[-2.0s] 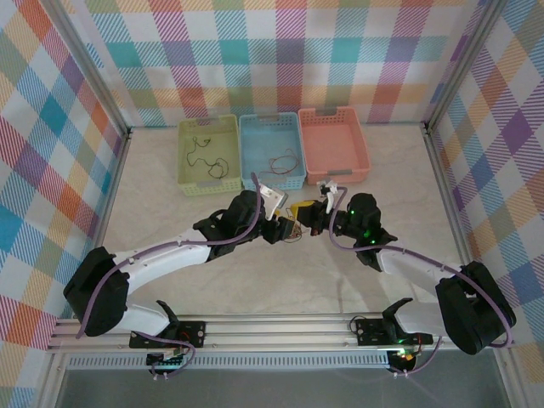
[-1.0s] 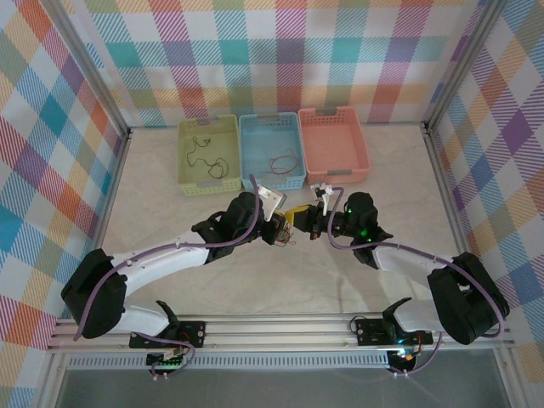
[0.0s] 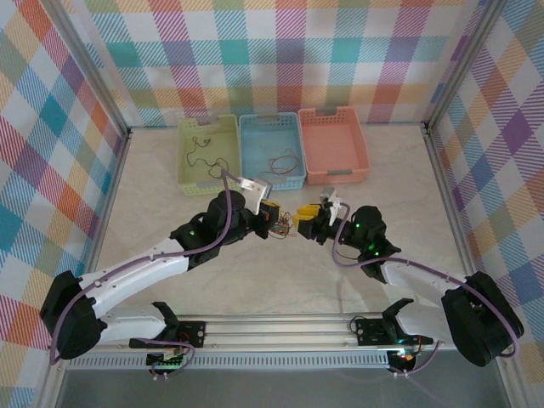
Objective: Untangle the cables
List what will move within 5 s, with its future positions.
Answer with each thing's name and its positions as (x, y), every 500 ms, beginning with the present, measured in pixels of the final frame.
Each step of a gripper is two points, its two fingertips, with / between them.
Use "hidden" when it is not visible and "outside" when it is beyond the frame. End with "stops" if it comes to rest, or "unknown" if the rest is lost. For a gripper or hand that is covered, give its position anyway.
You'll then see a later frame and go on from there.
black cable: (282, 224) (280, 229) (281, 229) (280, 221) (280, 217) (273, 219) (259, 224) (255, 238) (262, 233) (271, 215) (274, 208)
green cable: (282, 226) (280, 231) (282, 231) (282, 226) (284, 227) (280, 237) (272, 253) (261, 280) (259, 287) (270, 268) (277, 253)
orange cable: (283, 225) (281, 230) (282, 230) (282, 225) (284, 227) (282, 238) (274, 254) (261, 282) (258, 289) (266, 270) (274, 254)
robot's left gripper: (279, 207)/(280, 207) (282, 211)/(282, 211) (283, 212)/(283, 212) (282, 212)/(283, 212) (273, 203)/(273, 203) (258, 193)/(259, 193) (239, 181)/(239, 181) (249, 178)/(249, 178) (273, 156)/(273, 156) (277, 137)/(278, 137) (274, 152)/(274, 152)
robot's right gripper: (293, 217)/(297, 211) (283, 223)/(288, 214) (275, 215)/(279, 208) (279, 213)/(282, 208) (280, 212)/(284, 207) (281, 211)/(285, 207) (283, 209)/(287, 205) (279, 218)/(285, 210) (277, 221)/(285, 209) (279, 220)/(288, 207) (283, 218)/(292, 205)

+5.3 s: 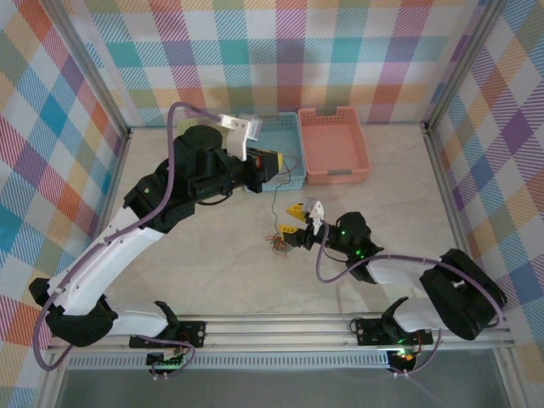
black cable: (275, 204) (275, 203) (275, 201) (276, 201) (279, 202) (287, 208) (302, 219) (308, 215) (309, 215) (310, 215) (314, 212)
robot's left gripper: (280, 156)/(280, 156) (283, 159)/(284, 159) (286, 157)/(286, 157) (282, 153)/(282, 153) (288, 159)/(288, 160) (283, 148)/(300, 152) (254, 175)/(280, 174) (278, 201)/(293, 207) (299, 215)/(311, 222) (304, 226)/(310, 231) (301, 233)/(306, 237)
robot's right gripper: (279, 226)/(287, 211) (271, 231)/(277, 218) (268, 237)/(271, 227) (272, 232)/(278, 217) (275, 223)/(281, 211) (282, 210)/(282, 210) (306, 195)/(306, 195) (316, 195)/(316, 195) (318, 194)/(318, 194) (319, 194)/(320, 194) (327, 190)/(327, 190)

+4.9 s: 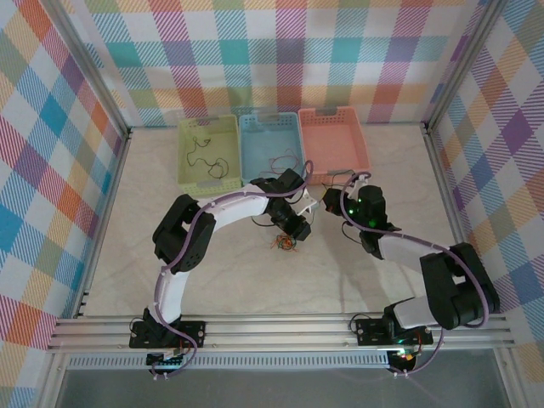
black cable: (313, 213) (317, 208) (321, 210) (329, 206) (336, 199) (345, 192) (355, 184) (406, 171) (360, 200) (346, 205) (338, 207)
robot's left gripper: (301, 233)/(306, 237) (299, 232)/(305, 236) (298, 234)/(303, 238) (297, 236)/(301, 239) (294, 236)/(298, 240) (292, 236)/(297, 240) (291, 236)/(295, 239) (289, 234)/(294, 238) (281, 203)/(296, 212) (305, 197)/(318, 208) (327, 191)/(338, 200)
robot's right gripper: (325, 191)/(326, 191) (333, 184)/(333, 184) (343, 180)/(343, 180) (363, 177)/(363, 177) (377, 169)/(377, 170) (394, 155)/(395, 155) (416, 142)/(416, 142) (424, 137)/(424, 137) (375, 149)/(375, 149) (347, 164)/(348, 164) (339, 172)/(340, 172)

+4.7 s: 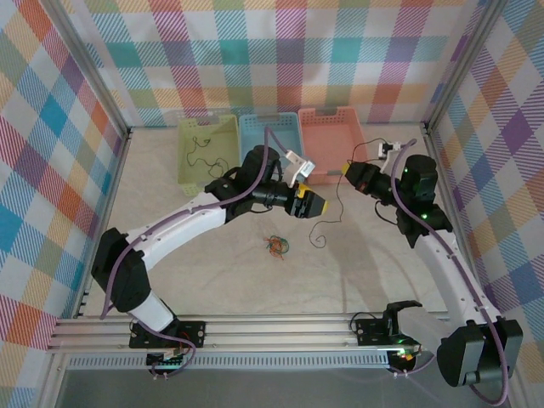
black cable: (335, 214) (341, 202) (336, 196) (321, 185) (272, 153) (229, 120) (214, 138) (211, 161) (209, 161) stops
robot's left gripper: (315, 196)/(328, 206) (330, 192)/(340, 199) (338, 192)/(341, 194) (322, 186)/(322, 186) (240, 118)/(240, 118) (214, 97)/(214, 97) (207, 114)/(207, 113) (200, 156)/(200, 156) (192, 167)/(206, 157) (196, 159)/(212, 149) (255, 202)/(267, 198)
robot's right gripper: (343, 167)/(344, 167) (338, 173)/(339, 173) (338, 175)/(338, 175) (339, 178)/(351, 185) (348, 209)/(362, 217) (343, 209)/(357, 217) (344, 207)/(356, 215) (344, 207)/(356, 215) (344, 208)/(357, 215) (346, 207)/(358, 214) (343, 208)/(354, 211)

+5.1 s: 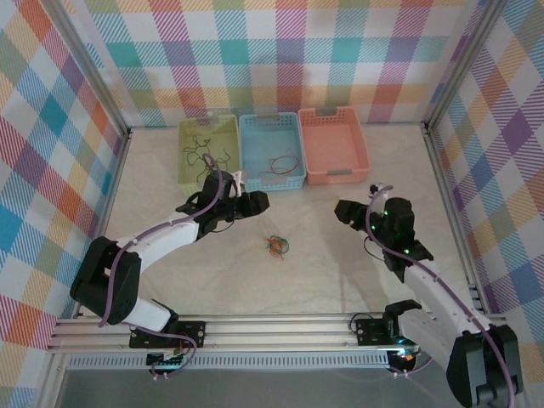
green cable: (279, 246) (279, 246) (279, 246) (279, 246) (279, 245) (284, 235) (286, 226) (289, 222) (292, 220) (295, 215) (300, 209)
orange cable: (275, 247) (275, 247) (275, 247) (275, 247) (275, 246) (280, 235) (283, 228) (285, 225) (282, 224) (262, 214) (248, 208)
robot's left gripper: (257, 204)/(268, 201) (257, 210)/(268, 207) (255, 208)/(265, 205) (254, 208)/(264, 205) (253, 209)/(263, 206) (258, 215)/(268, 212) (276, 219)/(286, 217) (284, 221)/(284, 221) (275, 219)/(275, 219) (264, 208)/(264, 208) (232, 203)/(232, 203)
robot's right gripper: (336, 202)/(347, 205) (289, 209)/(300, 206) (276, 231)/(285, 224) (273, 237)/(281, 230) (277, 236)/(281, 232) (288, 225)/(288, 225) (291, 219)/(292, 219) (293, 218)/(293, 218) (323, 203)/(323, 203) (360, 200)/(360, 200) (383, 212)/(383, 212)

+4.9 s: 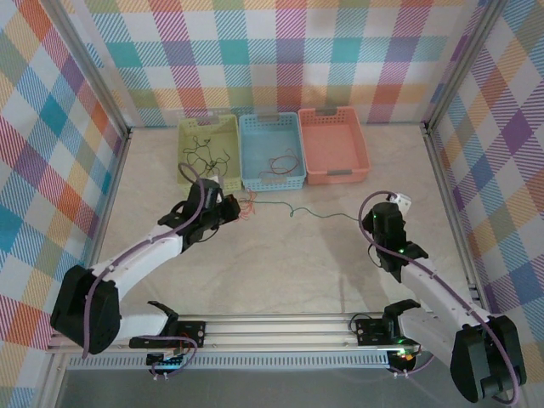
green cable: (298, 210) (309, 203) (320, 196) (326, 192) (321, 193) (308, 194) (295, 187) (296, 143) (297, 98) (315, 111) (332, 132)
orange cable: (246, 206) (255, 215) (263, 224) (267, 229) stops
robot's left gripper: (236, 205)/(236, 205) (220, 202)/(220, 202) (244, 215)/(252, 213) (261, 210)/(278, 207) (284, 191)/(301, 189) (285, 187)/(285, 187) (226, 173)/(227, 173) (234, 147)/(234, 147) (248, 94)/(248, 94) (288, 117)/(289, 117) (309, 136)/(319, 135)
robot's right gripper: (379, 211)/(380, 211) (394, 215)/(394, 215) (378, 204)/(379, 205) (368, 201)/(368, 201) (364, 200)/(365, 200) (365, 201)/(365, 201) (373, 204)/(373, 204) (366, 200)/(383, 208) (373, 202)/(390, 212) (371, 204)/(388, 214) (369, 205)/(386, 215)

